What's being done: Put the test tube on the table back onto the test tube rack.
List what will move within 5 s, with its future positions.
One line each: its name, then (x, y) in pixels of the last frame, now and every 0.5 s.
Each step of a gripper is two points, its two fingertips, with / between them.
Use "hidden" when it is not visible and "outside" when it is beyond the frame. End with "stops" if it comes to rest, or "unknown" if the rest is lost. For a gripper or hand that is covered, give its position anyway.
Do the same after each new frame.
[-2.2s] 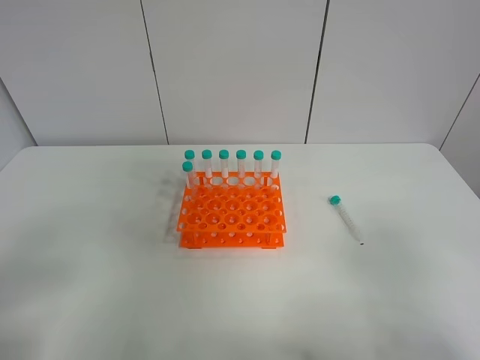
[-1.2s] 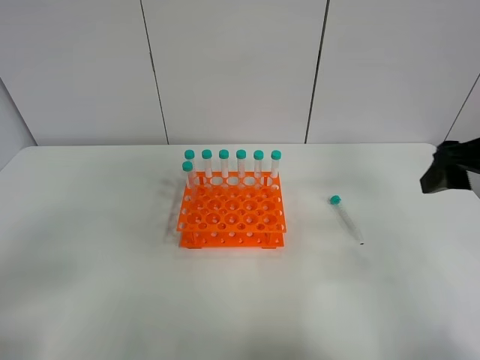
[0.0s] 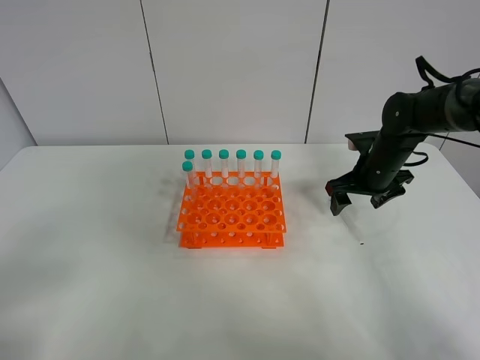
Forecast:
clear test tube with teal cap: (347, 219) (351, 206) (355, 194) (359, 181) (392, 197) (332, 194) (295, 190) (282, 192) (276, 190) stops
left gripper: outside outside outside outside outside outside outside outside (102, 139)/(82, 151) (207, 131)/(186, 147) (276, 142)/(254, 155)
right gripper: (335, 214)/(376, 208) (343, 208)/(372, 203) (350, 202)/(368, 198) (357, 195)/(364, 194) (391, 214)/(400, 210) (334, 213)/(340, 206) (298, 209)/(301, 200) (287, 212)/(289, 201) (281, 210)/(281, 199) stops

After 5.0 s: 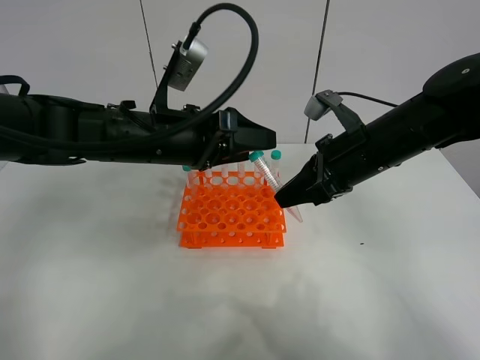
clear test tube with teal cap: (277, 187) (280, 189) (280, 191) (280, 193) (281, 194) (283, 195) (286, 196) stops
left gripper: (275, 140)/(253, 153) (286, 161)/(261, 172) (284, 161)/(264, 169) (281, 161)/(267, 166) (278, 160)/(270, 163) (280, 160)/(272, 163) stops
right gripper: (281, 207)/(281, 196) (281, 209)/(281, 197) (282, 211)/(281, 200) (283, 214)/(281, 202) (284, 217)/(281, 205) (309, 203)/(325, 190) (333, 189)/(369, 175) (362, 188)/(410, 177) (394, 203)/(446, 200) (410, 217)/(467, 216) outside

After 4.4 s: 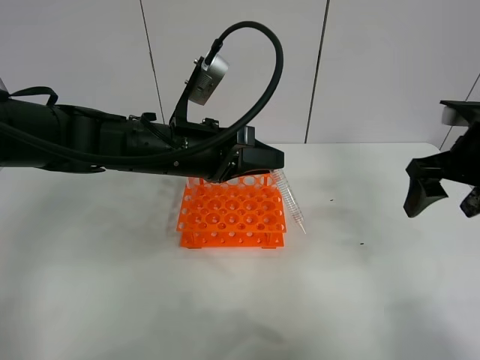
clear test tube with teal cap: (287, 194) (288, 195) (288, 195) (263, 186) (222, 170) (168, 124) (185, 149) (198, 158) (206, 161) (208, 164) (209, 168)
left gripper: (283, 160)/(275, 163) (283, 160)/(275, 163) (283, 160)/(275, 163) (260, 147)/(252, 149) (221, 127)/(213, 127) (167, 94)/(163, 85) (195, 145)/(190, 124) (212, 150)/(203, 133) (223, 142)/(210, 131) (225, 143)/(211, 134) (227, 147)/(213, 138)

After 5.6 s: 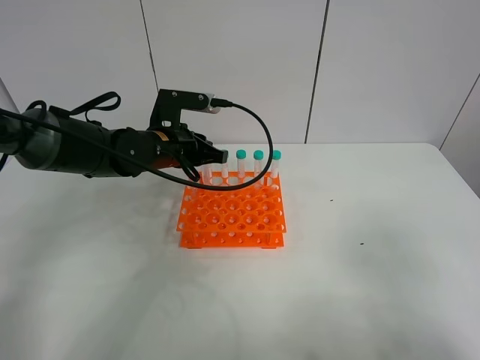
clear test tube with teal cap: (208, 175) (208, 180) (209, 185) (209, 186) (208, 186) (207, 188) stops
left gripper: (227, 157)/(212, 146) (227, 163)/(213, 153) (228, 169)/(214, 160) (229, 171)/(215, 162) (229, 172)/(214, 162) (228, 177)/(214, 165) (226, 179)/(212, 166) (225, 168)/(212, 155) (218, 153)/(207, 139) (193, 162)/(175, 152) (141, 181)/(109, 181)

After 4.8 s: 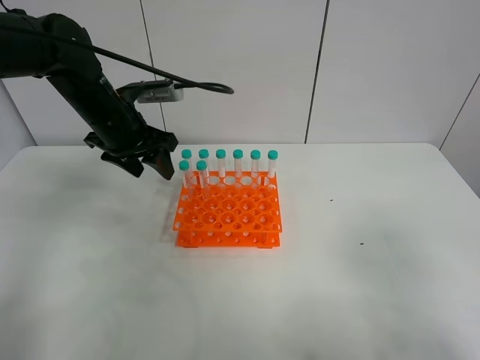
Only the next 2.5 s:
left gripper: (169, 178)/(139, 176) (101, 186)/(66, 189) (64, 211)/(24, 214) (43, 225)/(0, 228) outside outside

